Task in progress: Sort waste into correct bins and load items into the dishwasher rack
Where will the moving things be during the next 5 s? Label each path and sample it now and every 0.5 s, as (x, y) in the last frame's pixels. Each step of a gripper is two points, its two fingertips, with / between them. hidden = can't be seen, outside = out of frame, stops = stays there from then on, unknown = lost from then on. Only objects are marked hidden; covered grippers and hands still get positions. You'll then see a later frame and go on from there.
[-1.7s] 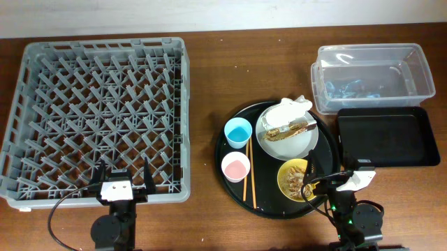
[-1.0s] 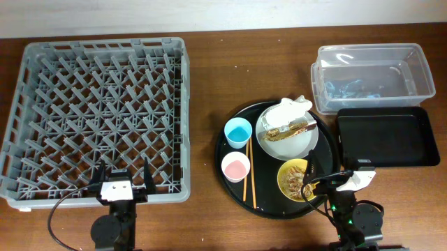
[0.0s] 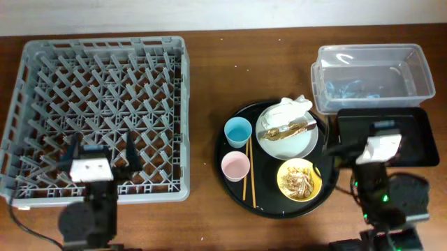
crumpled white napkin: (287, 112) (283, 115) hidden hidden hidden hidden (358, 75) stops
gold foil wrapper: (288, 130) (288, 132) (284, 135) (324, 102) (351, 83) (349, 89) (347, 93) stops
yellow bowl: (299, 180) (300, 180) (300, 181) (300, 181) (300, 181) (300, 181) (302, 178) (354, 138) (393, 111) (386, 116) (344, 152)
food scraps: (297, 182) (298, 182) (298, 183) (298, 183) (299, 183) (299, 184) (301, 181) (356, 145) (387, 135) (384, 143) (384, 143)
robot's left gripper: (82, 138)/(128, 134) (106, 82)/(143, 84) (112, 87)/(147, 89) stops
robot's right gripper: (328, 121)/(374, 116) (272, 105)/(300, 94) (277, 115)/(299, 134) (320, 61)/(320, 61) (344, 48)/(372, 70) (263, 167)/(284, 169) (282, 181)/(282, 181) (341, 114)/(341, 114) (391, 110)/(391, 110) (409, 111)/(409, 111) (309, 163)/(309, 163)

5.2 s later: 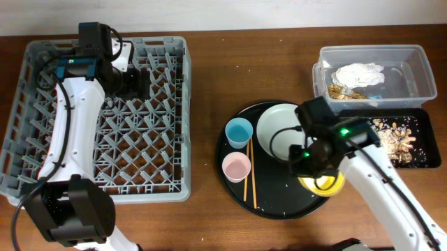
yellow bowl: (321, 174) (312, 177) (304, 179) stops
blue cup: (238, 132) (239, 132) (239, 132) (230, 74) (205, 66) (202, 69) (202, 69) (193, 71) (166, 88) (164, 133) (164, 141)
robot's left gripper: (112, 87)/(147, 88) (112, 87)/(147, 88) (125, 82)/(158, 83) (163, 66)/(183, 68) (214, 69)/(211, 74) (205, 65)/(201, 70) (205, 65)/(202, 69) (204, 65)/(202, 68) (144, 106)/(168, 107) (143, 132)/(174, 135) (129, 97)/(161, 92)
robot's right gripper: (299, 170)/(299, 170) (262, 161)/(278, 161) (243, 125)/(256, 126) (262, 66)/(262, 66) (214, 62)/(215, 62) (221, 66)/(221, 66) (214, 65)/(214, 65) (212, 67)/(218, 61) (273, 95)/(302, 102) (278, 99)/(308, 105) (238, 157)/(251, 156)

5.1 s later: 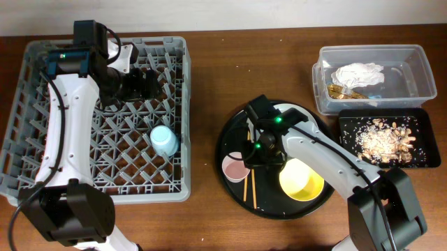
pink cup: (236, 167) (222, 70) (216, 75) (210, 80) (195, 89) (165, 107) (158, 151) (161, 176) stops
robot's left gripper: (129, 97)/(161, 92) (178, 67)/(178, 64) (214, 74)/(211, 76) (214, 74)/(211, 76) (214, 74)/(211, 76) (169, 72)/(179, 72) (138, 143)/(164, 146) (145, 169)/(178, 168) (192, 103)/(226, 110) (258, 127)/(282, 140) (276, 167)/(284, 176)
robot's right gripper: (244, 165)/(251, 165) (238, 68)/(238, 68) (216, 74)/(216, 74) (228, 67)/(228, 67) (223, 75)/(223, 75) (260, 80)/(276, 84) (274, 100)/(302, 107) (275, 102)/(304, 108) (307, 122)/(332, 132) (338, 112)/(365, 127) (338, 116)/(366, 130)

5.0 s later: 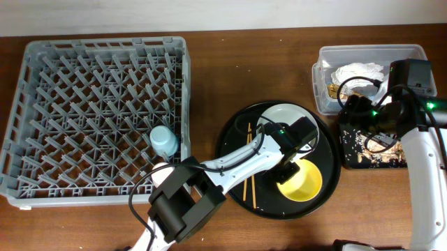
yellow bowl: (300, 180) (261, 116) (145, 53) (154, 62) (163, 73) stops
pale grey plate: (287, 132) (288, 133) (288, 133) (288, 133) (288, 133) (288, 133) (288, 135) (112, 39) (123, 53) (132, 65) hidden
robot's left gripper: (276, 167)/(284, 176) (248, 112)/(248, 112) (133, 50)/(133, 50) (151, 57)/(164, 65) (210, 62)/(239, 74) (257, 123)/(275, 134) (264, 119)/(264, 119) (68, 34)/(68, 34) (94, 56)/(94, 56) (103, 53)/(137, 59) (216, 98)/(239, 105)
robot's right gripper: (338, 116)/(366, 130) (338, 116)/(366, 130) (340, 109)/(368, 123) (342, 108)/(371, 123) stops

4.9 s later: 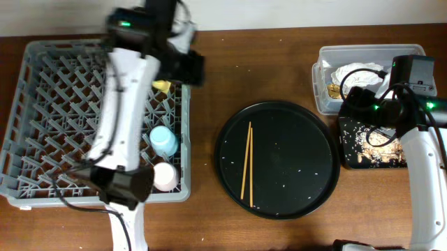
wooden chopstick: (246, 160) (246, 160) (243, 160) (242, 160) (242, 161) (242, 161) (240, 162) (242, 161) (229, 139) (177, 112) (139, 118)
robot's left gripper: (175, 76)/(203, 80) (242, 148)/(254, 154) (238, 140)/(247, 143) (232, 142)/(244, 146) (240, 135)/(258, 144) (229, 141)/(243, 146) (233, 134)/(247, 140) (232, 145)/(246, 151) (245, 149)/(245, 149) (157, 93)/(157, 93) (128, 106)/(145, 106)

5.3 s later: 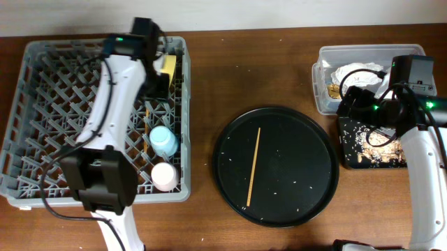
wooden chopstick: (254, 167) (254, 167) (251, 166) (230, 159) (187, 143) (145, 128) stops
robot's left gripper: (143, 97)/(162, 99) (232, 115)/(250, 123) (253, 149)/(259, 152) (232, 111)/(232, 111) (132, 96)/(132, 96) (122, 77)/(160, 75) (124, 77)/(161, 75) (124, 77)/(161, 75) (118, 73)/(156, 72) (96, 142)/(136, 139) (101, 162)/(140, 158)
robot's right gripper: (341, 105)/(374, 122) (340, 106)/(374, 122) (340, 106)/(374, 122) (341, 104)/(375, 120) (341, 102)/(375, 119) (346, 101)/(386, 111) (350, 122)/(399, 117) (305, 156)/(341, 148) stops

